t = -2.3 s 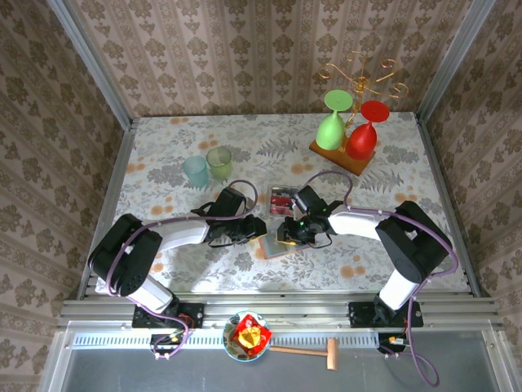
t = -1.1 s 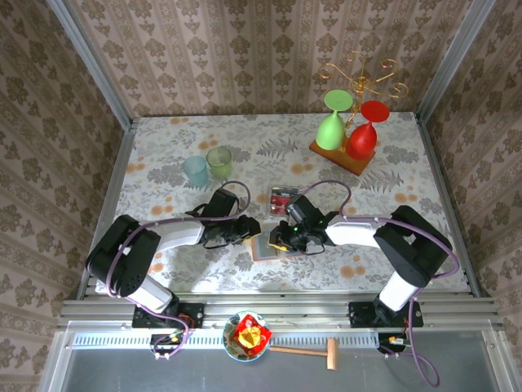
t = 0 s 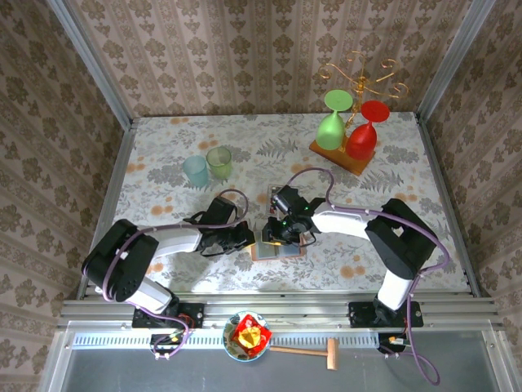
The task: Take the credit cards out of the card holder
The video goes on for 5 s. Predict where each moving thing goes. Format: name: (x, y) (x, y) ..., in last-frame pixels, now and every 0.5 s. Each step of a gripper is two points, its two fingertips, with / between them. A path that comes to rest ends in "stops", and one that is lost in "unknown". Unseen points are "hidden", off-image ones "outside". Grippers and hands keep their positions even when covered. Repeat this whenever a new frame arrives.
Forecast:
robot's left gripper: (254, 242)/(254, 241) (254, 241)/(254, 241) (253, 242)/(253, 242) (254, 235)/(256, 234) (260, 236)/(265, 233) (263, 237)/(266, 235) (265, 236)/(267, 235) (264, 236)/(269, 233) (273, 229)/(279, 226) (284, 231)/(293, 227) (286, 232)/(294, 228)
robot's right gripper: (265, 240)/(270, 241) (267, 243)/(273, 244) (272, 241)/(277, 243) (272, 240)/(277, 241) (273, 239)/(277, 241) (273, 238)/(277, 240) (272, 238)/(277, 240) (280, 225)/(285, 228) (300, 215)/(305, 218) (308, 220)/(313, 224) (309, 223)/(315, 227)

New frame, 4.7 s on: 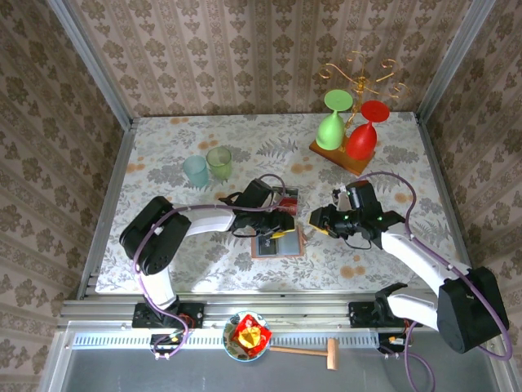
robot's left gripper: (285, 232)/(294, 229) (286, 230)/(294, 227) (272, 232)/(281, 228) (262, 237)/(270, 233) (256, 242)/(265, 238) (255, 242)/(263, 238) (255, 242)/(263, 238) (255, 242)/(264, 238) (257, 240)/(261, 238) stops
robot's right gripper: (309, 221)/(315, 225) (308, 222)/(314, 226) (295, 229)/(301, 232) (277, 233)/(283, 236) (269, 240)/(274, 242) stops

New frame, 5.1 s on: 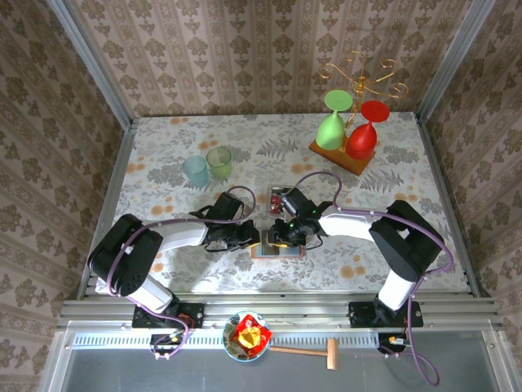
robot's right gripper: (270, 242)/(276, 243) (273, 241)/(280, 242) (273, 241)/(280, 242) (273, 241)/(280, 242) (276, 240)/(282, 241) (277, 236)/(283, 237) (281, 238)/(286, 240) (280, 238)/(284, 239) (279, 240)/(283, 241) (278, 240)/(279, 241) (282, 238)/(283, 238)

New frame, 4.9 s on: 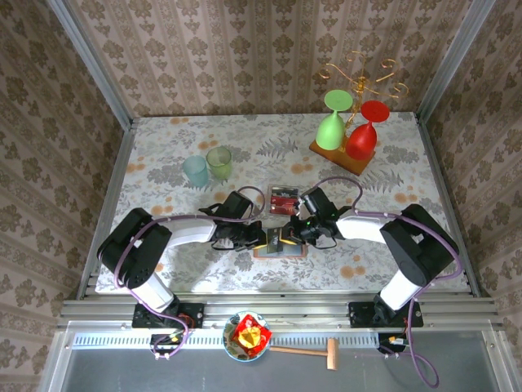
black VIP credit card: (275, 240) (279, 239) (283, 238) (285, 239) (284, 239) (283, 240) (284, 239) (285, 228) (287, 208) (288, 193) (286, 187)
robot's left gripper: (266, 244)/(266, 243) (266, 243)/(266, 243) (265, 244)/(265, 244) (265, 244)/(265, 244) (266, 240)/(268, 239) (263, 239)/(265, 238) (263, 238)/(265, 238) (259, 238)/(260, 237) (254, 241)/(255, 240) (247, 244)/(249, 243) (242, 245)/(244, 244)
robot's right gripper: (281, 238)/(282, 238) (289, 237)/(290, 238) (287, 234)/(288, 234) (287, 235)/(289, 235) (283, 238)/(287, 239) (286, 237)/(288, 238) (287, 237)/(287, 237) (289, 227)/(289, 227) (291, 208)/(291, 208) (292, 189)/(292, 189) (289, 180)/(289, 180)

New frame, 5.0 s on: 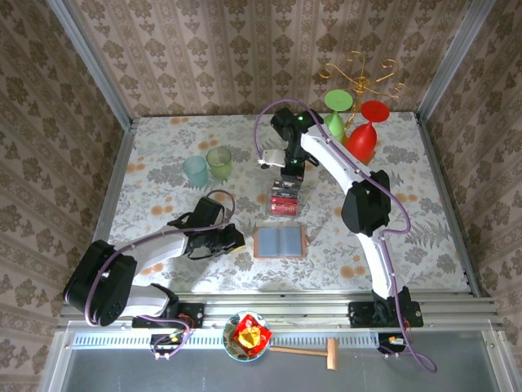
robot's left gripper: (242, 245)/(244, 244) (241, 243)/(243, 242) (242, 244)/(243, 243) (246, 244)/(248, 243) (256, 250)/(258, 250) (258, 244)/(258, 244) (257, 248)/(257, 248) (257, 247)/(257, 247) (246, 241)/(251, 240) (181, 212)/(208, 205) (150, 198)/(178, 192)
robot's right gripper: (289, 180)/(289, 180) (288, 187)/(288, 185) (290, 188)/(292, 183) (288, 194)/(293, 190) (288, 204)/(293, 203) (272, 229)/(279, 230) (261, 244)/(269, 244) (266, 243)/(275, 243) (276, 221)/(299, 221) (351, 197)/(380, 202) (355, 181)/(383, 184)

